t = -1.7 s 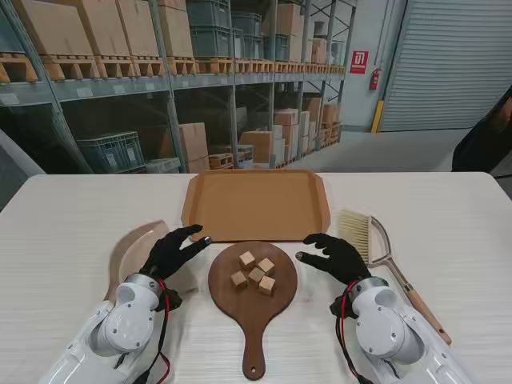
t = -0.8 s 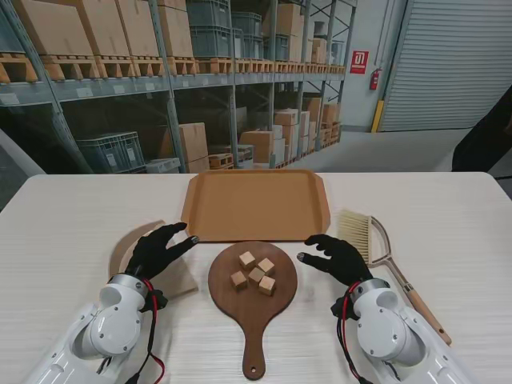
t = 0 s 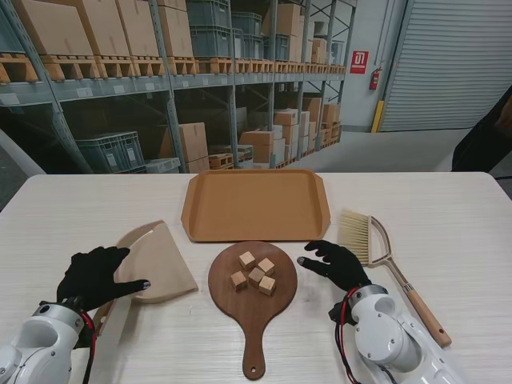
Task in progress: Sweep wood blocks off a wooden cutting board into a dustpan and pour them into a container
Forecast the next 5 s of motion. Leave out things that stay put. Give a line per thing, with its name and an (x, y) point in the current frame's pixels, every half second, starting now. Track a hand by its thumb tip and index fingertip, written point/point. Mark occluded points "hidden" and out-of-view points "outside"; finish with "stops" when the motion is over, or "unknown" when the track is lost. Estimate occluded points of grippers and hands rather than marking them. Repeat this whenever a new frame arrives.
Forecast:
beige dustpan: (149, 268) (149, 268) (149, 268) (148, 269) (146, 270) (145, 269) (141, 268) (134, 269) (140, 278) (153, 289) (162, 293)
left hand: (149, 285)/(128, 250) (132, 303)/(105, 271) (126, 312)/(95, 284) (124, 309)/(93, 286) (119, 301)/(94, 284) (115, 295)/(95, 281) (110, 291)/(90, 280) (100, 292)/(80, 280) (102, 301)/(83, 287) (114, 309)/(97, 295) (124, 311)/(108, 296)
right hand: (298, 260)/(306, 247) (300, 260)/(306, 248) (301, 260)/(307, 249) (302, 260)/(308, 250) (301, 261)/(307, 251) (301, 261)/(307, 252) (301, 262)/(306, 254) (301, 262)/(306, 254) (303, 262)/(309, 253) (308, 260)/(314, 251) (320, 255)/(329, 244)

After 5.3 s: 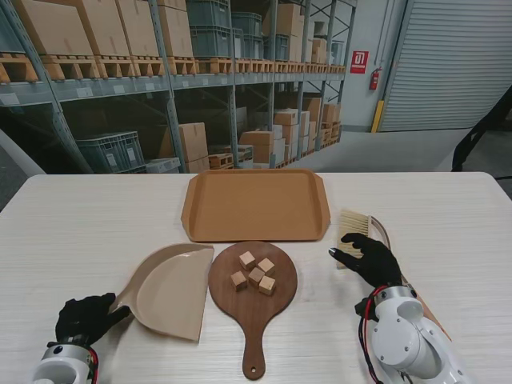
right hand: (330, 251)/(342, 239) (370, 260)/(390, 241) (392, 282)/(411, 262) (402, 298)/(416, 279) (413, 305)/(421, 284) (411, 296)/(421, 278) (409, 297)/(420, 279) (408, 299)/(419, 281) (409, 295)/(420, 277) stops

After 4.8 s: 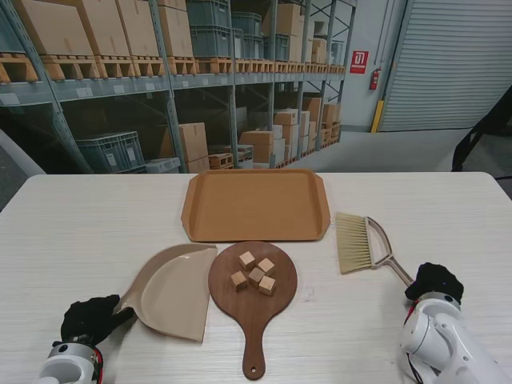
hand brush with wooden handle: (381, 262) (382, 262) (385, 263) (387, 264) (385, 262) (382, 262) (381, 257) (373, 253) (356, 263) (342, 270) (332, 267)
right hand: (406, 294)/(418, 276) (406, 294)/(419, 278) (408, 296)/(421, 280) (409, 299)/(423, 282) (407, 298)/(421, 280) (407, 293)/(420, 277) (410, 286)/(421, 272) (406, 282)/(417, 266) (392, 291)/(402, 275) (376, 298)/(386, 281) (365, 299)/(374, 281)

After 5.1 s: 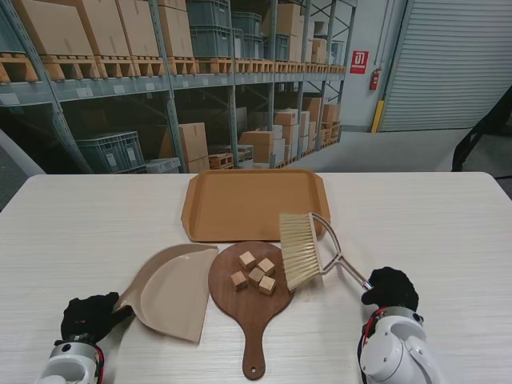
hand brush with wooden handle: (330, 266) (325, 273) (325, 271) (329, 259) (329, 257) (324, 270) (316, 275) (301, 275) (296, 274) (296, 278) (289, 286)
small wooden block: (247, 260) (247, 260) (247, 260) (247, 260) (247, 260) (247, 260) (247, 260) (237, 258) (230, 257) stops
small wooden block: (266, 267) (266, 267) (266, 267) (266, 267) (266, 267) (266, 267) (262, 267) (249, 266) (239, 268) (234, 269) (232, 269)
small wooden block: (256, 276) (256, 276) (256, 276) (256, 276) (256, 276) (256, 276) (256, 276) (249, 278) (239, 280) (234, 281) (233, 281)
small wooden block: (238, 280) (238, 280) (238, 280) (238, 280) (238, 280) (238, 280) (238, 280) (234, 281) (224, 283) (218, 285) (218, 285)
small wooden block: (267, 286) (267, 286) (267, 286) (267, 286) (267, 286) (267, 286) (267, 286) (256, 290) (246, 292) (241, 293) (238, 295)
right hand: (362, 298)/(372, 281) (358, 306)/(367, 288) (357, 310)/(365, 290) (369, 292)/(377, 272) (372, 290)/(378, 269) (366, 298)/(372, 278) (356, 304)/(362, 282) (340, 303)/(346, 281) (334, 302)/(340, 280) (334, 306)/(340, 284) (325, 318)/(331, 295)

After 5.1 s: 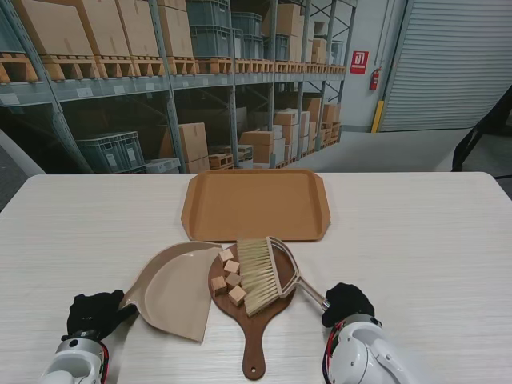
hand brush with wooden handle: (287, 288) (267, 292) (239, 304) (259, 294) (312, 272) (362, 256) (386, 257) (389, 260) (389, 260) (387, 259) (384, 257)
small wooden block: (226, 256) (203, 260) (174, 267) stops
small wooden block: (231, 269) (209, 273) (177, 286) stops
small wooden block: (233, 281) (210, 285) (180, 301) stops
small wooden block: (218, 285) (196, 298) (169, 308) stops
small wooden block: (237, 295) (213, 301) (186, 317) stops
right hand: (323, 320)/(329, 297) (305, 323)/(308, 299) (289, 330)/(288, 304) (306, 321)/(307, 295) (348, 302)/(354, 279) (387, 285)/(398, 266) (405, 286)/(420, 270) (407, 291)/(421, 276) (406, 293)/(421, 277) (405, 293)/(420, 276) (403, 291)/(417, 274)

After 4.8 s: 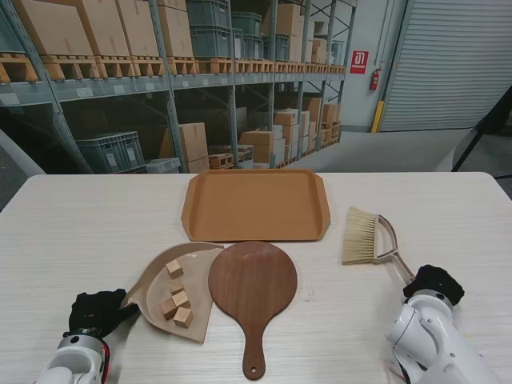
beige dustpan: (174, 291) (174, 291) (174, 291) (174, 291) (174, 292) (171, 294) (161, 295) (153, 287) (157, 268) (174, 244) (189, 225)
small wooden block: (174, 269) (174, 269) (174, 269) (174, 269) (173, 269) (170, 272) (159, 274) (151, 267) (154, 249) (172, 226) (188, 206)
small wooden block: (176, 287) (176, 287) (176, 287) (176, 287) (175, 288) (173, 290) (162, 292) (155, 285) (159, 268) (175, 244) (190, 222)
small wooden block: (181, 301) (181, 301) (181, 301) (181, 301) (180, 301) (177, 304) (167, 306) (161, 298) (164, 279) (179, 254) (193, 233)
small wooden block: (169, 309) (169, 309) (169, 309) (169, 309) (168, 309) (165, 311) (155, 314) (149, 307) (152, 288) (168, 261) (182, 239)
small wooden block: (183, 318) (183, 318) (183, 318) (183, 318) (183, 318) (179, 320) (169, 322) (164, 314) (167, 294) (181, 268) (194, 246)
left hand: (138, 307)/(124, 290) (138, 307)/(124, 290) (138, 307)/(124, 290) (138, 307)/(124, 290) (136, 308)/(123, 291) (132, 310)/(119, 294) (122, 314)/(108, 299) (115, 309)/(99, 295) (120, 291)/(103, 277) (138, 262)/(122, 247) (155, 236)/(141, 221)
right hand: (404, 292)/(419, 275) (400, 290)/(414, 273) (390, 275)/(400, 262) (348, 253)/(358, 238) (303, 240)/(313, 226) (279, 246)/(288, 236) (275, 254)/(284, 245) (277, 256)/(285, 247) (278, 259)/(285, 250) (277, 263)/(284, 253) (277, 266)/(284, 255)

